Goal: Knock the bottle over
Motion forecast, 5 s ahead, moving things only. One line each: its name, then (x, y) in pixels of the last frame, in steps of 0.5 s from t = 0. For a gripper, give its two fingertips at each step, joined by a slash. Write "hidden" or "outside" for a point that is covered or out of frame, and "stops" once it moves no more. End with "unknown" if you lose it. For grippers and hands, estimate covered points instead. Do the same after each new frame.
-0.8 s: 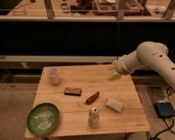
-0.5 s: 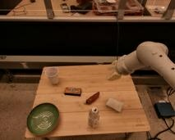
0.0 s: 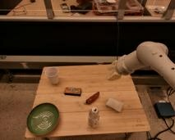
robot's right gripper: (110, 68)/(108, 80) (110, 68)/(108, 80) (110, 68)/(108, 80) (113, 74)/(112, 80) (120, 96)/(120, 98) (118, 103)/(118, 105) (113, 123)/(114, 125) outside outside outside outside

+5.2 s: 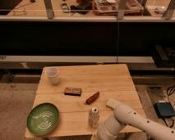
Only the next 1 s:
small white patterned bottle: (94, 118) (90, 111) (85, 108)
robot's right gripper: outside (86, 130)/(86, 131) (69, 97)/(69, 101)

